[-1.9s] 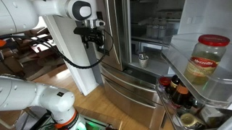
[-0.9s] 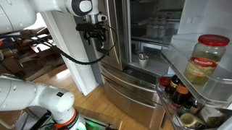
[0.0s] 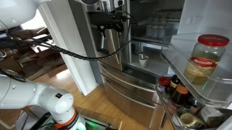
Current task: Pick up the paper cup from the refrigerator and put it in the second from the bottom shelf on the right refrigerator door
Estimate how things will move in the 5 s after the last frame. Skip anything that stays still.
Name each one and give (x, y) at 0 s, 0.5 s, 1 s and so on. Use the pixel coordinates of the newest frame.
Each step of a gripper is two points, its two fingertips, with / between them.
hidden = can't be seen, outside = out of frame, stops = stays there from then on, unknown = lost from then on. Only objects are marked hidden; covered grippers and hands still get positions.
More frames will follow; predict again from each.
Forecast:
gripper: (119, 38)/(106, 38) (124, 39)/(110, 40) (141, 47)/(128, 48) (146, 53)/(135, 52) (147, 58)/(137, 54) (147, 59)/(138, 55) (151, 61)/(142, 58) (151, 64)/(143, 60) (150, 64)/(143, 59) (150, 64)/(142, 59) (148, 64)/(144, 61)

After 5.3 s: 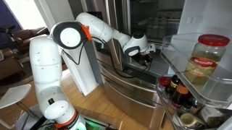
patterned paper cup: (144, 62) (144, 63) (144, 62) (141, 59) (138, 56) (137, 53) (139, 47) (144, 34) (153, 22) (167, 20) (175, 25)
gripper: (148, 63)/(146, 62) (148, 63)/(148, 63) (150, 60)/(150, 60) (145, 57)/(144, 57) (143, 52)/(143, 51) (141, 49)/(141, 49) (143, 46)/(143, 46) (148, 30)/(148, 30) (156, 17)/(156, 17) (171, 16)/(171, 15) (177, 24)/(176, 23)

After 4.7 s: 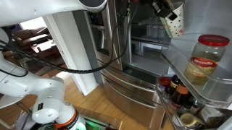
patterned paper cup: (173, 21) (177, 28) (179, 35) (180, 42) (182, 48) (183, 51) (183, 55) stops
gripper: (175, 18)/(175, 18) (179, 26)/(179, 26) (184, 33)/(183, 33) (186, 37)/(185, 34) (177, 26)/(175, 17) (170, 18)/(167, 9) (177, 30)/(172, 21) (188, 37)/(180, 29) (188, 41)/(178, 34) (188, 45)/(177, 38) (191, 48)/(178, 42)

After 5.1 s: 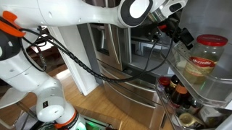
patterned paper cup: (182, 56) (182, 57) (180, 57) (180, 57) (180, 57) (180, 56) (179, 52) (178, 46) (178, 39) (176, 37) (175, 37)
gripper: (191, 48)/(178, 43) (194, 49)/(183, 46) (190, 47)/(187, 46) (188, 46)/(187, 46) (187, 46)/(187, 46) (188, 46)/(188, 45) (192, 35)/(191, 35) (195, 20)/(194, 20) (188, 24)/(187, 24) (186, 25)/(185, 24) (184, 26)/(184, 25)

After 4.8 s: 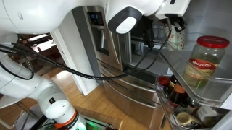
patterned paper cup: (175, 36) (174, 37) (172, 40) (171, 41) (170, 40) (169, 41) (169, 42) stops
glass jar with red lid: (204, 62) (203, 62) (197, 61) (190, 60) (186, 60) stops
refrigerator door with clear shelves: (202, 66) (202, 66) (199, 66) (197, 65) (195, 65) stops
gripper: (184, 26)/(184, 25) (184, 28)/(183, 27) (183, 30)/(183, 29) (184, 37)/(182, 30) (184, 39)/(178, 22) (182, 42)/(175, 25) (179, 42)/(172, 30) (177, 40)/(175, 36) (177, 39)/(176, 37) (180, 38)/(172, 29) (179, 44)/(168, 33)

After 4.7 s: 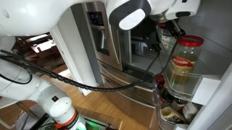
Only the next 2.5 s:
patterned paper cup: (169, 42) (170, 44) (171, 46) stops
gripper: (180, 40)/(170, 29) (178, 45)/(167, 35) (177, 43)/(166, 36) (173, 23)/(163, 21) (161, 4)/(154, 5) (140, 7)/(139, 7)

